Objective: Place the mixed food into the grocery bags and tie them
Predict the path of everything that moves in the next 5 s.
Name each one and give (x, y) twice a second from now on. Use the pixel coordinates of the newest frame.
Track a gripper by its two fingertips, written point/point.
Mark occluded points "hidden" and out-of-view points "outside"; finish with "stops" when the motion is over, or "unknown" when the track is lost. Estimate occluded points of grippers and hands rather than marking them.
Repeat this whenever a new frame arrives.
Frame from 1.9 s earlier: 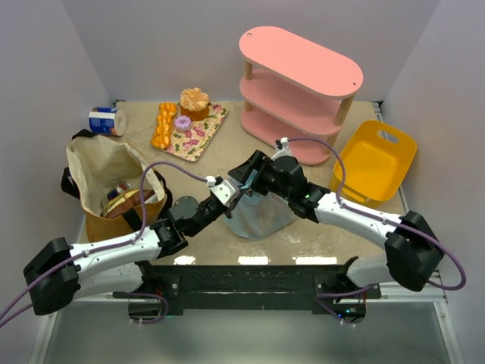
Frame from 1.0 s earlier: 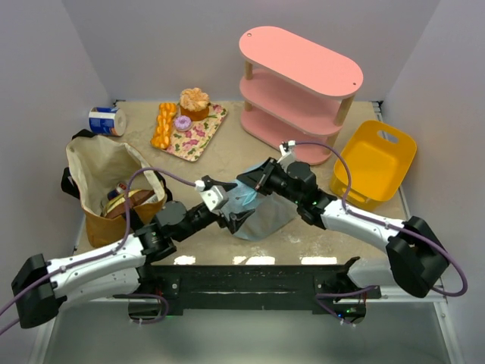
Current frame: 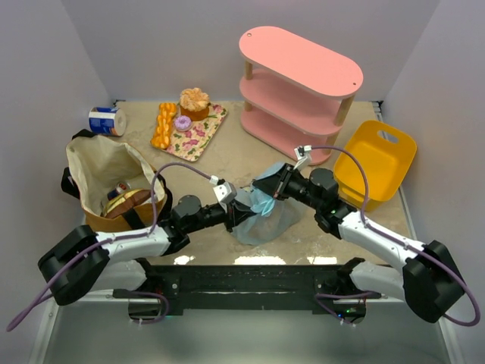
robot's left gripper: (256, 211)/(256, 211) (267, 224)/(267, 225) (236, 187)/(248, 201) (248, 190)/(255, 200) (255, 193)/(259, 199) (259, 195)/(259, 195) (257, 192)/(257, 192) (254, 188)/(254, 188) (252, 186)/(252, 186) (234, 178)/(234, 178) (216, 160)/(216, 160)
robot's right gripper: (254, 182)/(254, 182) (259, 187)/(260, 187) (259, 187)/(260, 187) (255, 191)/(255, 191) (255, 192)/(255, 192) (256, 191)/(256, 191) (262, 190)/(274, 188) (275, 207)/(286, 201) (271, 213)/(273, 212) (292, 195)/(292, 195) (305, 184)/(305, 184)

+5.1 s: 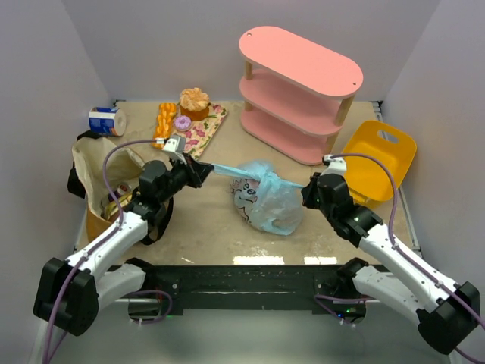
light blue plastic bag: (266, 198) (265, 198) (265, 198) (265, 199) (264, 199) (265, 195) (271, 184) (278, 141) (250, 128) (197, 150) (198, 172)
tan canvas tote bag: (118, 190) (118, 192) (117, 192) (117, 192) (117, 192) (142, 189) (187, 183) (206, 176) (206, 176) (204, 178) (202, 180)
brown snack packet: (127, 206) (127, 207) (129, 207) (132, 206) (134, 206) (156, 205) (193, 202) (207, 199) (205, 199) (203, 200) hidden
small drink can: (119, 192) (119, 193) (119, 193) hidden hidden hidden hidden hidden (218, 174) hidden hidden
robot's left gripper: (211, 164)/(211, 164) (206, 173)/(206, 173) (183, 144)/(201, 147) (143, 135)/(174, 137) (128, 170)/(160, 167) (169, 171)/(169, 171) (239, 185)/(239, 185) (220, 147)/(244, 161) (167, 163)/(198, 171) (170, 182)/(171, 182) (164, 182)/(165, 182)
robot's right gripper: (305, 190)/(305, 190) (314, 191)/(314, 191) (308, 176)/(331, 179) (275, 172)/(299, 162) (254, 193)/(274, 176) (261, 182)/(274, 173) (282, 163)/(282, 163) (313, 122)/(314, 122) (247, 95)/(248, 95) (198, 128)/(198, 127) (219, 173)/(219, 172)

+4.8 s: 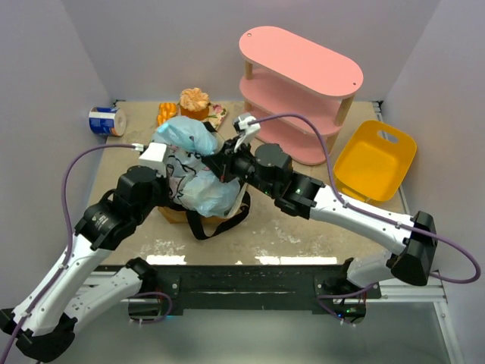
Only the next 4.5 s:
light blue plastic bag: (197, 167) (200, 178) (203, 189) (205, 189) (204, 203) (220, 198) (236, 192) (240, 190) stops
tan canvas tote bag: (203, 178) (202, 182) (200, 186) (203, 189) (202, 194) (216, 192) (230, 190) (234, 189) stops
robot's left gripper: (168, 183)/(169, 183) (164, 179)/(165, 180) (166, 177)/(167, 177) (170, 175)/(171, 175) (170, 176)/(171, 176) (175, 172)/(175, 173) (189, 156)/(214, 167) (179, 133)/(207, 143) (123, 123)/(154, 122) (105, 144)/(138, 140)
robot's right gripper: (203, 158)/(204, 158) (221, 175)/(221, 175) (226, 196)/(228, 192) (200, 179)/(216, 160) (193, 191)/(201, 184) (204, 181)/(227, 169) (229, 175)/(253, 160) (246, 145)/(272, 131) (328, 120)/(357, 124) (344, 142)/(374, 148)

